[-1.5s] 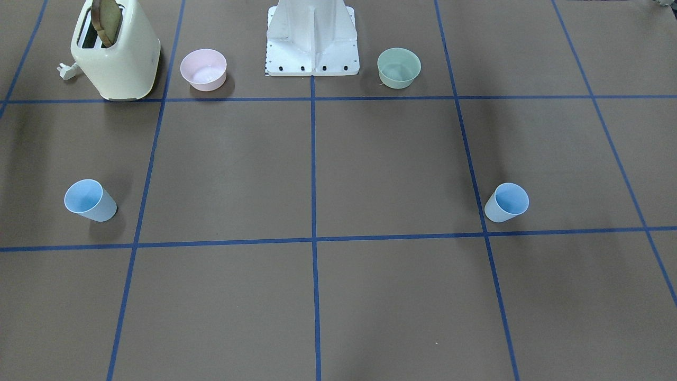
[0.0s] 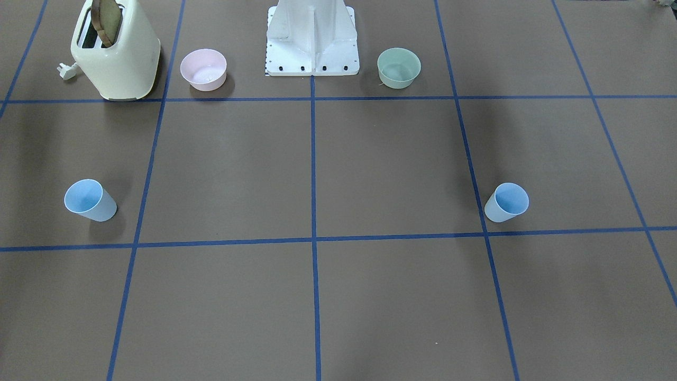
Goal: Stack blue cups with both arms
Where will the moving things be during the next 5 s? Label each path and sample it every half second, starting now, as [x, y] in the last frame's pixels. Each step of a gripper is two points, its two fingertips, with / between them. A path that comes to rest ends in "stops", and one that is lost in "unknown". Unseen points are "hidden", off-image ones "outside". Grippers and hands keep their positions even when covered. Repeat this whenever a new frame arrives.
light blue cup: [507, 202] [507, 202] [507, 202] [506, 203] [505, 205] [502, 205] [480, 192] [386, 188] [358, 178] [330, 168] [317, 164]
robot's left gripper: outside outside/[643, 185] [589, 217]/[550, 214] [549, 214]/[516, 210] [535, 212]/[514, 209] [524, 208]/[524, 208] [502, 195]/[501, 195] [408, 190]/[407, 189] [343, 166]/[342, 166] [335, 162]/[335, 161] [332, 162]/[331, 162]

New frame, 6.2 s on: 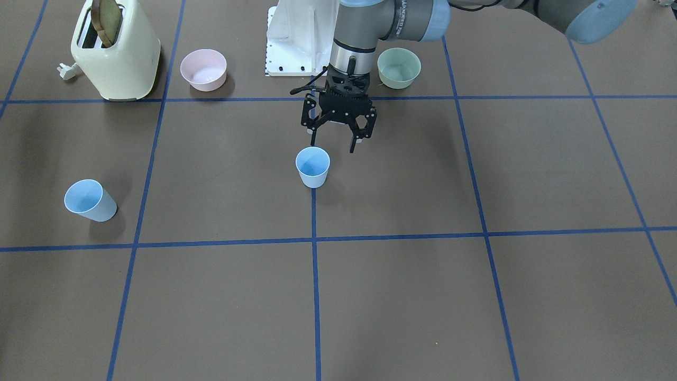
light blue cup: [90, 200] [90, 200] [90, 200] [90, 200] [90, 200] [90, 200] [91, 199] [112, 194] [192, 176] [271, 157] [309, 150]
robot's left gripper: [350, 153]/[316, 146] [477, 174]/[433, 162] outside/[647, 167] outside outside outside outside outside outside outside outside
robot's right gripper: outside outside [1, 175]/outside [50, 181]/[3, 190] [79, 184]/[35, 193] [83, 195]/[49, 202] [76, 200]/[65, 203] [76, 198]/[75, 198] [120, 194]/[119, 194] [254, 159]/[253, 159] [301, 143]/[300, 143]

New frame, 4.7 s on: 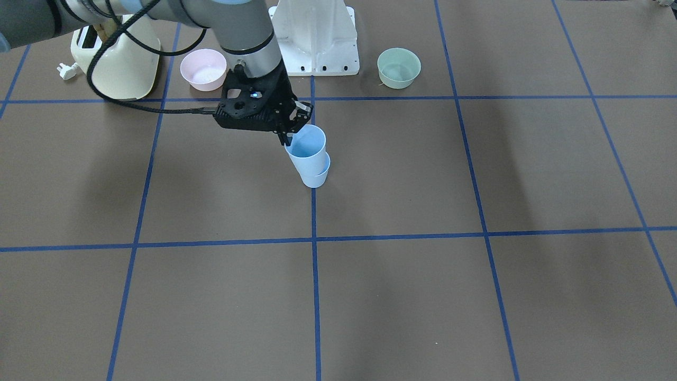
light blue cup: [307, 149] [311, 151] [313, 153] [312, 156] [311, 159] stops
robot's right gripper: [288, 144]/[287, 144] [299, 145]/[299, 145] [300, 143]/[299, 143] [297, 142]/[296, 142] [301, 141]/[299, 140] [306, 145]/[292, 143] [271, 174]/[227, 170] [85, 217]/[28, 223] outside outside outside

